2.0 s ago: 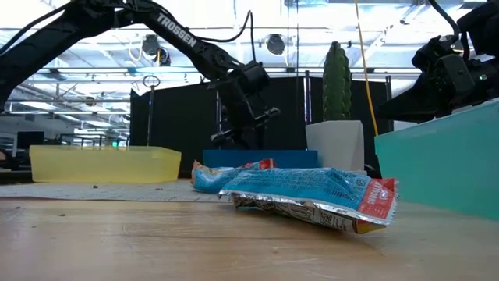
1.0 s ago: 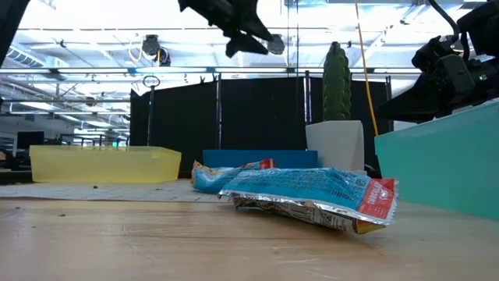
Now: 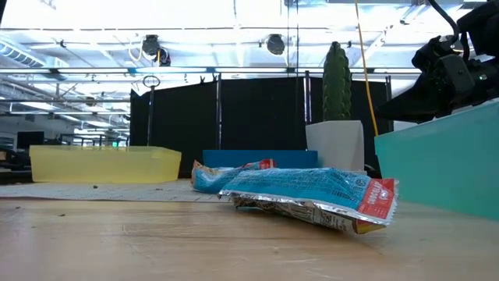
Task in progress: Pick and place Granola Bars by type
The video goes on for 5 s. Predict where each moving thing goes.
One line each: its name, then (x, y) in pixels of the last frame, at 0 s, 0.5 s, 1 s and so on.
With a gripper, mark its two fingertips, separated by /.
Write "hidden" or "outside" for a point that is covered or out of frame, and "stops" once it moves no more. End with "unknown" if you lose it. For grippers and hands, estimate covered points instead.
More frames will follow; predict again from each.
blue and red chocolate granola bar: (310, 198) (310, 198) (310, 198) (310, 198) (310, 198) (310, 198) (309, 194) (294, 147) (262, 45) (219, 4) (167, 26)
robot's left gripper: outside (255, 13)/(184, 0) (292, 70)/(209, 77) (298, 139)/(213, 156) (296, 178)/(212, 200) (300, 181)/(224, 201) (283, 185)/(247, 195) (267, 186)/(266, 186) (276, 32)/(276, 32) outside (164, 28)/(164, 28)

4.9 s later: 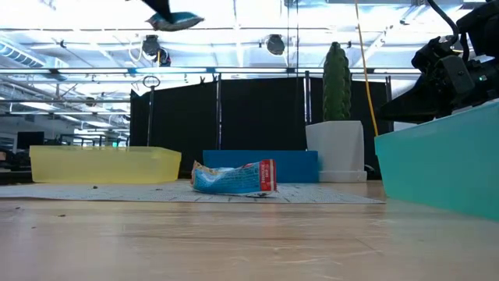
blue and red chocolate granola bar: (175, 21) (136, 48) (115, 86) (96, 123) (82, 151) (76, 165) (75, 171) stops
robot's left gripper: (173, 23)/(173, 23) (132, 49)/(132, 49) (116, 87)/(116, 87) (87, 127)/(87, 127) (67, 150)/(67, 150) (68, 167)/(68, 167) (67, 169)/(74, 170) (70, 149)/(93, 152) (113, 105)/(133, 103) (174, 58)/(179, 46) (212, 41)/(200, 39)

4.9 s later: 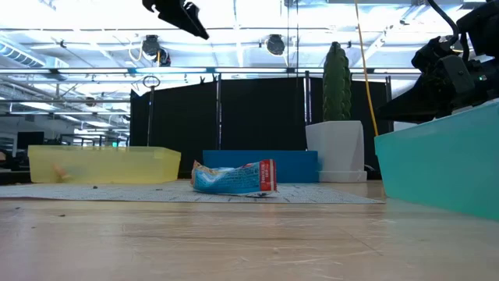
blue and red granola bar: hidden hidden hidden hidden hidden hidden (211, 118) (177, 66) (146, 61) (133, 91) (125, 127)
robot's left gripper: (207, 39)/(198, 35) (226, 84)/(206, 83) (232, 139)/(210, 137) (236, 167)/(214, 167) (234, 176)/(212, 174) (218, 178)/(213, 177) (219, 123)/(218, 123) (193, 59)/(194, 59) (159, 63)/(159, 63) (135, 94)/(135, 94) (134, 131)/(135, 131)

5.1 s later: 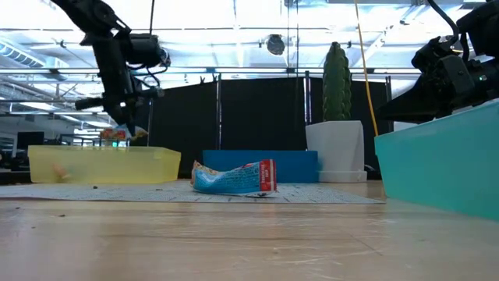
blue and red granola bar: (123, 134) (109, 152) (97, 166) stops
robot's left gripper: (133, 135)/(134, 135) (113, 148)/(114, 148) (103, 163)/(104, 163) (101, 167)/(109, 166) (113, 153)/(133, 149) (162, 92)/(173, 81) (200, 69)/(192, 59) (224, 94)/(199, 86) (246, 145)/(210, 141) (263, 172)/(228, 175) (256, 187)/(224, 190)

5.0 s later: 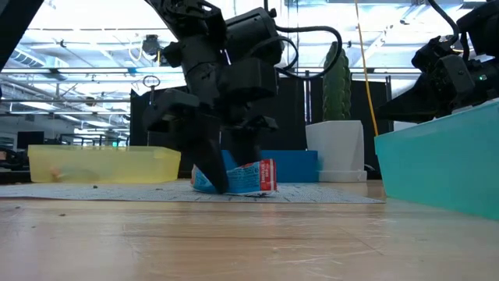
blue and red granola bar: (234, 179) (234, 178) (222, 102) (179, 66) (146, 71) (130, 104) (119, 141) (119, 163) (123, 167) stops
robot's left gripper: (256, 187)/(224, 190) (247, 188)/(240, 190) (240, 111)/(240, 111) (196, 71)/(196, 71) (159, 78)/(160, 78) (143, 109)/(143, 109) (129, 146)/(130, 146) (131, 168)/(131, 168) (133, 172)/(141, 171) (134, 159)/(156, 153) (170, 108)/(185, 93)

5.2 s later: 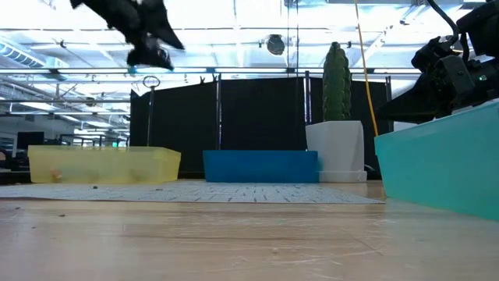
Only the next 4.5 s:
robot's left gripper: (176, 75)/(186, 56) (148, 42)/(133, 12) (121, 59)/(82, 24) (93, 78)/(39, 46) (105, 82)/(68, 53) (110, 81)/(77, 60) (99, 84)/(53, 64) (114, 88)/(88, 76) (121, 103)/(120, 97) (122, 102)/(120, 96)

